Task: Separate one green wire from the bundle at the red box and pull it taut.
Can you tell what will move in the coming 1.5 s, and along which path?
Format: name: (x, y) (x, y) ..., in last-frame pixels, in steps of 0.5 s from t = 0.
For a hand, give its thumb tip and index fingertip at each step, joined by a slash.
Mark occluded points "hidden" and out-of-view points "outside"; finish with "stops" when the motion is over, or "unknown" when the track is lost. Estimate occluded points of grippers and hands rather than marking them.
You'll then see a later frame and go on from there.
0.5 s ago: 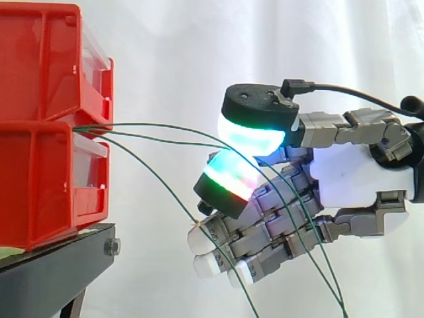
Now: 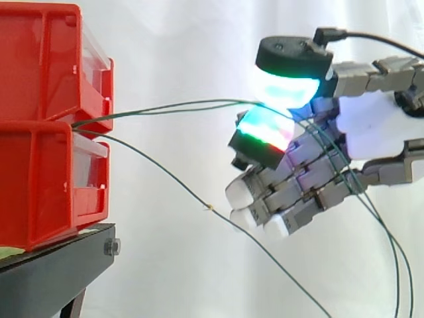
green wire: (293, 111) (299, 95) stops
green wire: (286, 117) (283, 123) (282, 128) (283, 129)
five-fingered robot hand: (274, 95)/(276, 116) (274, 74)/(277, 94) stops

